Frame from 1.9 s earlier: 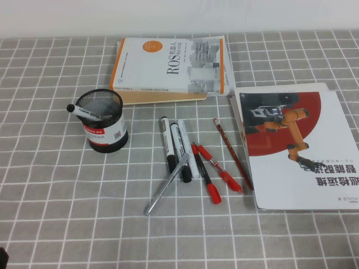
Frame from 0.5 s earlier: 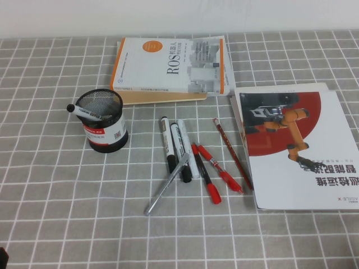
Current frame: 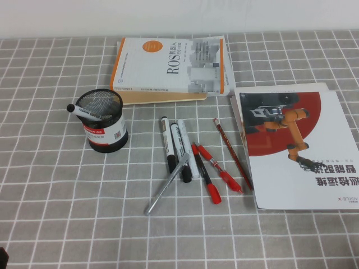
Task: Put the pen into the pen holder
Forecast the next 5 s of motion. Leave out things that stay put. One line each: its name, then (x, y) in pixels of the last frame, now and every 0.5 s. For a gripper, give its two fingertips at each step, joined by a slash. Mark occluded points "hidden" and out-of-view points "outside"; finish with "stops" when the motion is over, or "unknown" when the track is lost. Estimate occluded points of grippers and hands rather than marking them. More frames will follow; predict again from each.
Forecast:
red gel pen: (220, 169) (220, 169) (220, 169) (220, 169) (220, 169) (220, 169) (220, 169) (220, 169) (225, 165) (212, 150) (186, 127)
white marker with black cap: (169, 145) (169, 145) (169, 145) (169, 145) (169, 145) (169, 145) (169, 145) (169, 145) (169, 145) (161, 146) (154, 147)
printed marker with black cap: (181, 152) (181, 152) (181, 152) (181, 152) (181, 152) (181, 152) (181, 152) (181, 152) (181, 152) (175, 153) (172, 154)
white pen: (188, 149) (188, 149) (188, 149) (188, 149) (188, 149) (188, 149) (188, 149) (188, 149) (188, 149) (183, 150) (179, 151)
silver pen: (167, 184) (167, 184) (167, 184) (167, 184) (167, 184) (167, 184) (167, 184) (167, 184) (167, 184) (163, 183) (160, 181)
black pen with red cap: (206, 174) (206, 174) (206, 174) (206, 174) (206, 174) (206, 174) (206, 174) (206, 174) (206, 174) (199, 177) (194, 180)
robot's right gripper: outside outside outside outside outside (325, 145)/(325, 145) (237, 139)/(237, 139) (213, 149)/(219, 145) (216, 160)/(226, 153) (205, 166)/(208, 164) (185, 113)/(189, 112)

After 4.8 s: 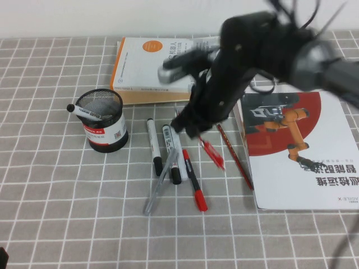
red gel pen: (201, 140) (163, 107) (125, 74) (117, 57) (109, 41) (103, 50) (101, 91) (100, 95) (100, 100) (99, 104) (99, 104)
robot's right gripper: (193, 135)/(196, 133) (202, 82)/(206, 81) (119, 70)/(122, 67) (94, 89)/(97, 87) (49, 30)/(51, 27) (96, 48)/(98, 46) (93, 84)/(97, 80) (91, 60)/(95, 57) (77, 18)/(77, 18) (105, 11)/(105, 11) (248, 45)/(248, 45)

